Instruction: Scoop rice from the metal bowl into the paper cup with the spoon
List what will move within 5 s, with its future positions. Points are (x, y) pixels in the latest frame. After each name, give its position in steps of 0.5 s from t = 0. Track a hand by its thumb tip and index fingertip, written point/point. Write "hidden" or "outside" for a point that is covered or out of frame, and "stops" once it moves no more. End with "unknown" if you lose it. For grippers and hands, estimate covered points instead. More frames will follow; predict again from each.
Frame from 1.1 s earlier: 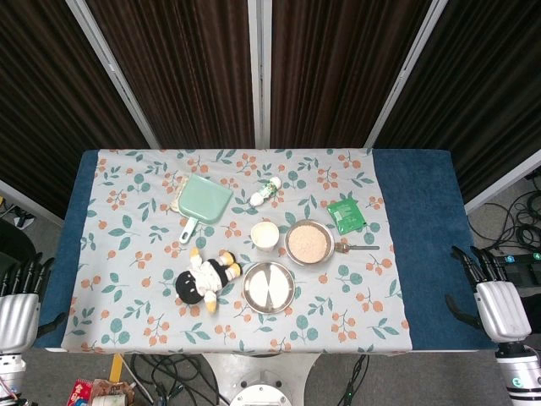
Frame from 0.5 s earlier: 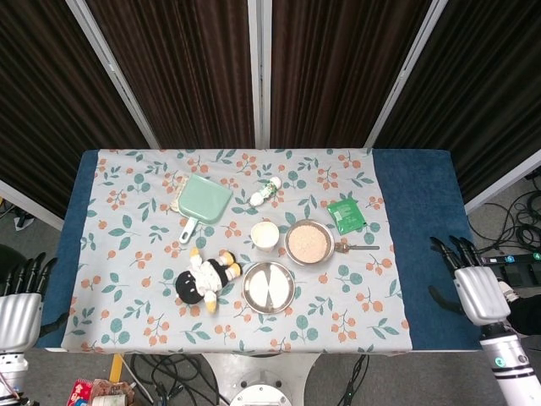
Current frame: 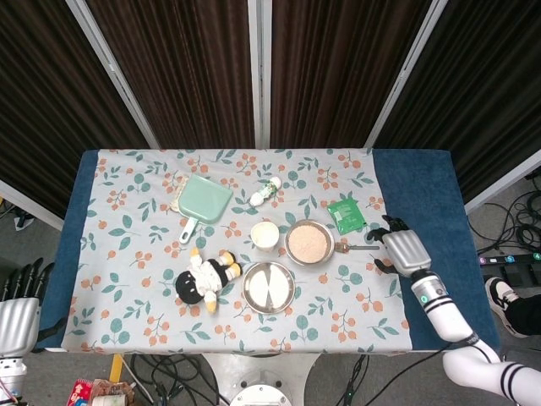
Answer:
metal spoon: (356, 248) (356, 248) (356, 248) (356, 248) (357, 247) (359, 243) (335, 239) (320, 238) (319, 240) (326, 236) (320, 227)
right robot hand: (375, 261)/(367, 238) (369, 254)/(363, 239) (365, 252)/(361, 241) (362, 251)/(359, 243) (363, 250)/(361, 243) (367, 245)/(363, 239) (339, 242)/(332, 234) (320, 241)/(313, 234) (320, 243)/(313, 235) (334, 239)/(327, 230) (328, 230)/(320, 221)

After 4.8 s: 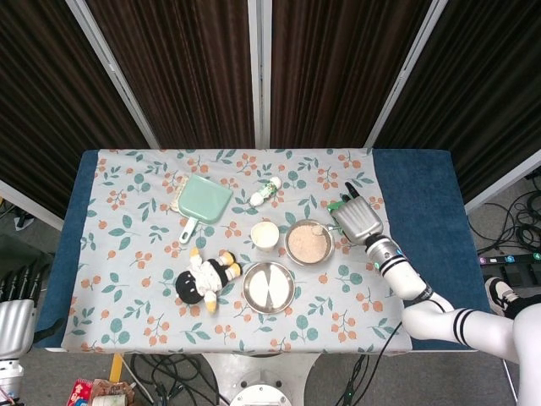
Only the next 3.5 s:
metal spoon: (333, 228) (299, 226) (281, 223) (273, 219) (273, 218) (274, 236) (271, 271) (266, 286)
left robot hand: (63, 319)/(48, 265) (59, 324)/(43, 270) (59, 327)/(41, 272) (58, 331)/(39, 276) (57, 332)/(38, 277) (57, 326)/(39, 271) stops
right robot hand: (342, 231)/(335, 222) (306, 228)/(297, 219) (283, 227)/(274, 219) (279, 218)/(274, 211) (279, 216)/(276, 208) (274, 237)/(266, 225) (272, 270)/(262, 257) (271, 284)/(260, 269)

